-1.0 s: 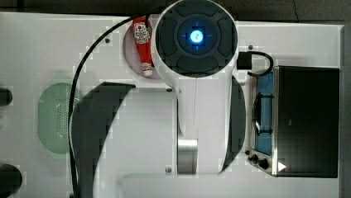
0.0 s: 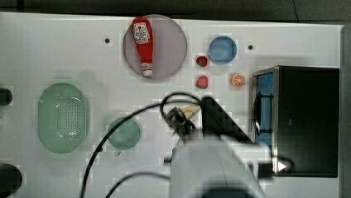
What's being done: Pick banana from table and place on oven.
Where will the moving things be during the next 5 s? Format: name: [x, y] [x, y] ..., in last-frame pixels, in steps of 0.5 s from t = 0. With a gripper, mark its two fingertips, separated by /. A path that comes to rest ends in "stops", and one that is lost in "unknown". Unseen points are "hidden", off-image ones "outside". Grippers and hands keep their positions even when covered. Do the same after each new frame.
yellow peeled banana: [188, 115] hidden hidden hidden hidden hidden hidden hidden [224, 92] hidden hidden
gripper: [209, 150]/[182, 120] [198, 132]/[179, 111] [193, 123]/[176, 105] [190, 126]/[175, 110] [189, 131]/[177, 118] [188, 121]/[183, 115] [187, 115]/[180, 107] [197, 118]/[188, 108] [222, 106]/[213, 93] [270, 119]/[262, 106] [317, 124]/[308, 114]

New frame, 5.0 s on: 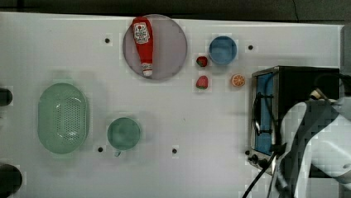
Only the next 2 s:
gripper: [321, 124]/[311, 114] [328, 132]/[315, 121] [336, 132]/[311, 112] [338, 121]/[308, 100] [270, 124]/[236, 94]

